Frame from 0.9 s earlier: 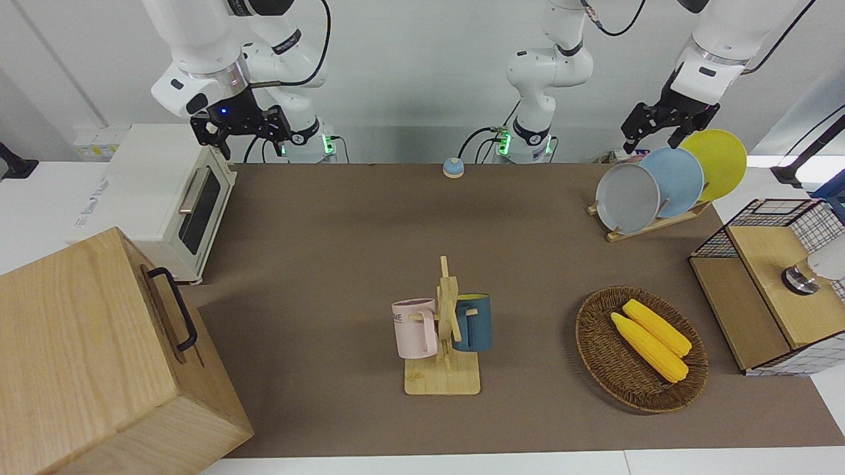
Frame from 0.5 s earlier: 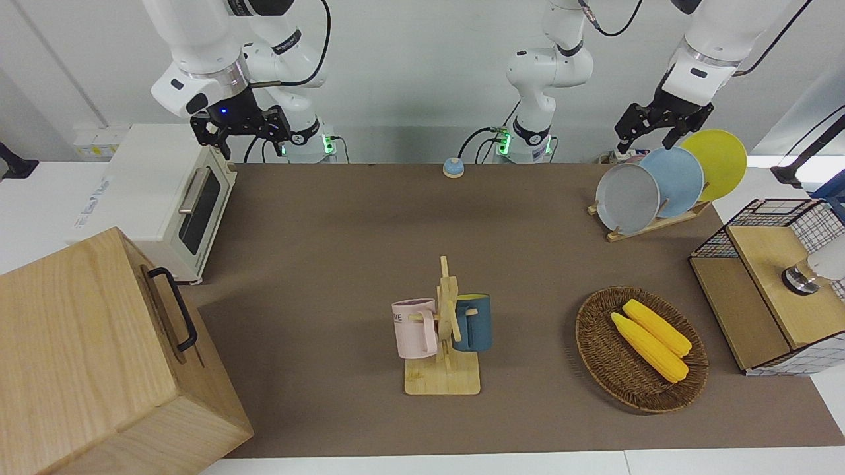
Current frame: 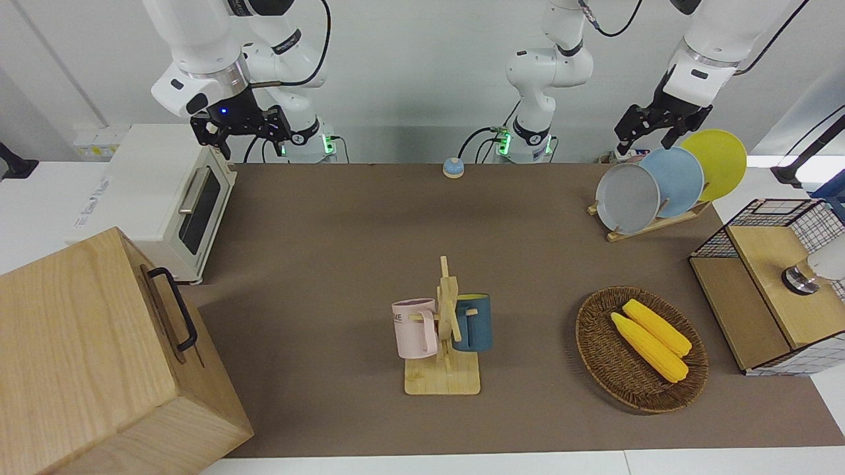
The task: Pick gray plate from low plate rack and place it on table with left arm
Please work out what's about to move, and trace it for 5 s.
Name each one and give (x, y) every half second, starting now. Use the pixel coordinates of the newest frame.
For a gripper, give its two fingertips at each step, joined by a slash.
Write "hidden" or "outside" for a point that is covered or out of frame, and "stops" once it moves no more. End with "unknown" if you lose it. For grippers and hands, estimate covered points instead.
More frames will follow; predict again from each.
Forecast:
gray plate: (627, 198) (627, 198) (627, 198) (627, 198) (627, 198) (627, 198) (629, 196) (634, 190) (597, 196) (577, 207) (558, 216)
right gripper: (621, 154)/(663, 150) (623, 163)/(653, 162) (626, 172)/(644, 173) (626, 178)/(636, 181) (622, 179)/(632, 181) (630, 181)/(636, 181) (631, 178)/(637, 178) (635, 169)/(641, 169) (614, 177)/(619, 178) (597, 188)/(601, 189) (576, 196)/(580, 197)

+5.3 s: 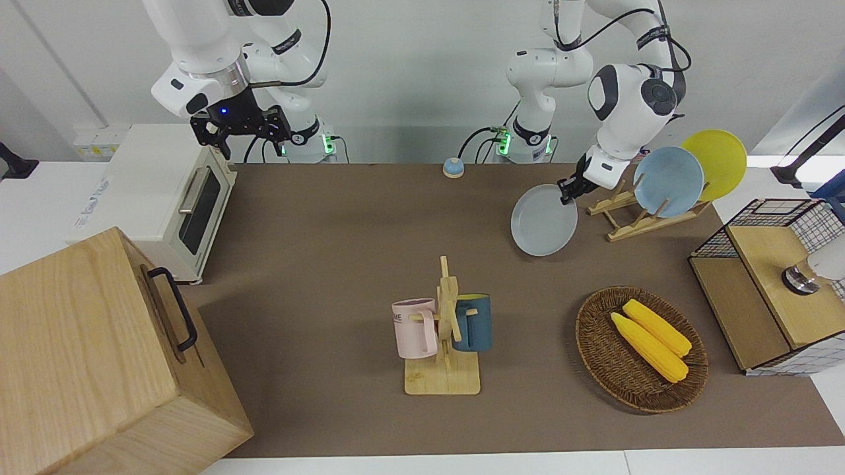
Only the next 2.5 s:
gray plate: (544, 220) (529, 228) (520, 232) stops
right gripper: (561, 201)/(565, 202) (546, 206)/(551, 207) (547, 204)/(558, 203) (573, 190)/(597, 186) (598, 175)/(637, 168) (606, 161)/(650, 156)

